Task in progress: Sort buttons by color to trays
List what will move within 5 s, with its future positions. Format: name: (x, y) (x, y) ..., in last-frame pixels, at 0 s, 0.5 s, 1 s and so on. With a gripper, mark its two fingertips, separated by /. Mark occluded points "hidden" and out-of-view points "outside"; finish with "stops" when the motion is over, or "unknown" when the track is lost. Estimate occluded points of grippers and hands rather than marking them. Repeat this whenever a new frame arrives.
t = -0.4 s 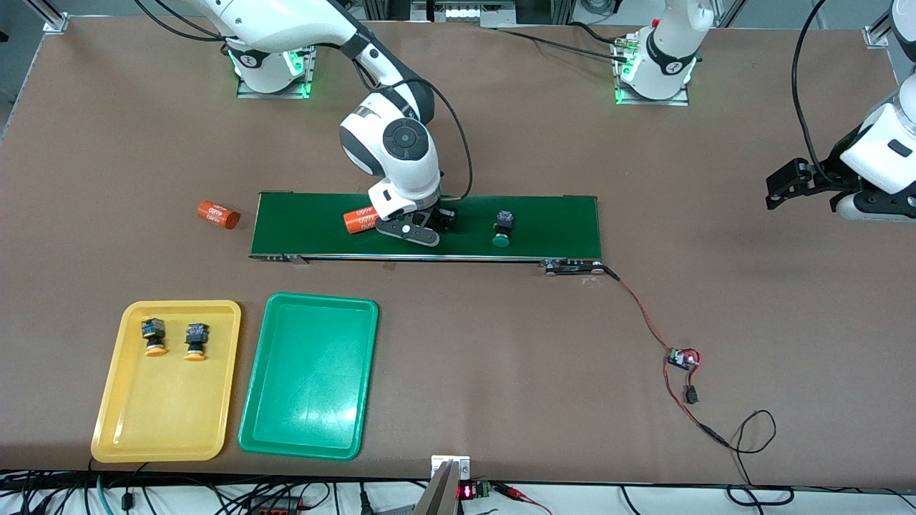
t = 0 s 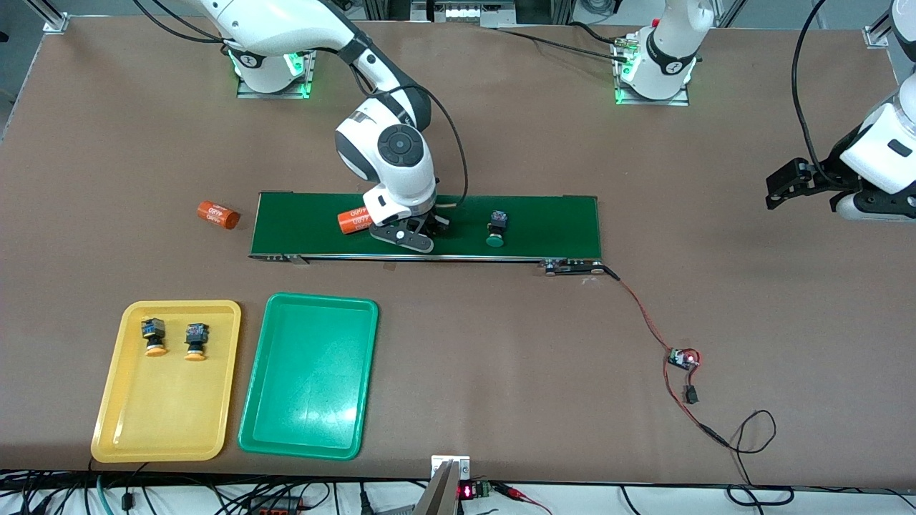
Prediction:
green push button: (435, 223) (378, 260) (321, 298) (299, 321) (299, 335) (295, 344) stops
green push button: (497, 229) (489, 229) (481, 229) (473, 228) (465, 228) (458, 227) (450, 227) (443, 227) (437, 227) (431, 227) (428, 227)
orange cylinder: (358, 219) (350, 219) (342, 219) (335, 219) (327, 219) (320, 219) hidden hidden hidden (290, 219) (282, 219)
robot's right gripper: (414, 231)/(430, 235) (372, 264)/(390, 267) (289, 313)/(308, 312) (281, 334)/(298, 333) (282, 351)/(301, 349) (275, 348)/(316, 345) (299, 303)/(340, 308) (350, 246)/(390, 257) (378, 233)/(417, 243) (396, 230)/(433, 237) (397, 229)/(434, 236)

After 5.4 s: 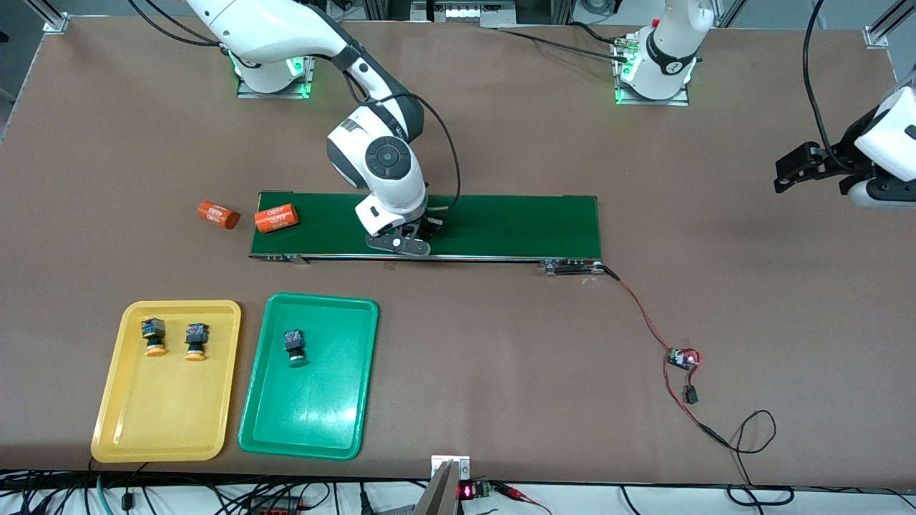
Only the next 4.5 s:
green push button: (424, 227) (403, 244) (363, 295) (339, 333) (336, 346) stops
orange cylinder: (275, 217) (267, 217) (256, 218) (238, 227) (222, 239) (220, 247) (217, 252) stops
robot's right gripper: (405, 232)/(426, 236) (385, 250)/(402, 253) (323, 313)/(342, 313) (325, 347)/(342, 347) (312, 356)/(348, 355) (265, 344)/(310, 345) (161, 289)/(213, 291) (77, 217)/(133, 222) (72, 210)/(127, 216) (66, 201)/(120, 209)

